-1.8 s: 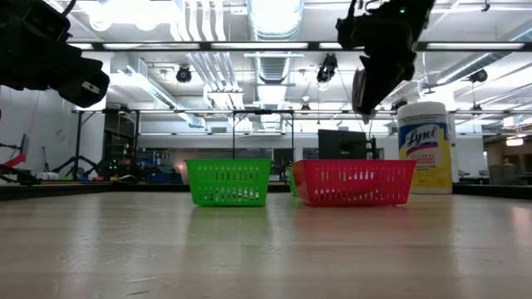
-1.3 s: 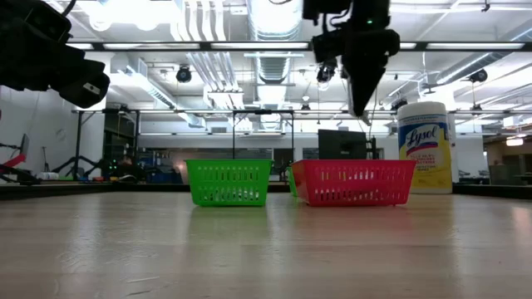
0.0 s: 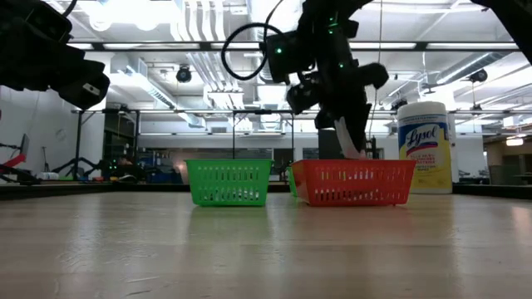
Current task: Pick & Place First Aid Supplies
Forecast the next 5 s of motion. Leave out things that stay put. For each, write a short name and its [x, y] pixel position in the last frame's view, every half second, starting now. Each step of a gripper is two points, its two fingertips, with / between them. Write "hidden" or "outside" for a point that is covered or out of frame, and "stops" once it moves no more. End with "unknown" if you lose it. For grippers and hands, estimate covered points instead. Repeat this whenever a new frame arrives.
white first aid packet: [349, 142] [344, 140] [343, 143] [344, 150] [349, 159] [349, 172] [349, 182] stops
robot's right gripper: [357, 155]/[357, 155] [347, 151]/[346, 151] [347, 157]/[347, 157] [350, 158]/[350, 158] [358, 168]/[358, 168] [357, 167]/[356, 169] [358, 116]/[358, 119] [358, 74]/[358, 75] [364, 77]/[364, 77] [406, 79]/[406, 79] [431, 67]/[431, 67]

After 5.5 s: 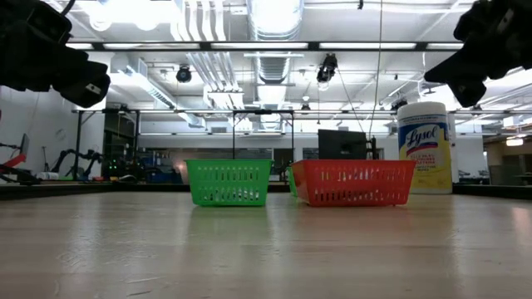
robot's left gripper: [101, 78]/[85, 70] [111, 81]/[97, 74] stops
robot's right gripper: [425, 79]/[425, 79] [419, 86]/[419, 86] [421, 79]/[421, 79] [423, 77]/[423, 77] [423, 75]/[423, 75] [500, 31]/[499, 31] outside outside [450, 48]/[450, 48] [438, 61]/[438, 61] [438, 60]/[438, 60]

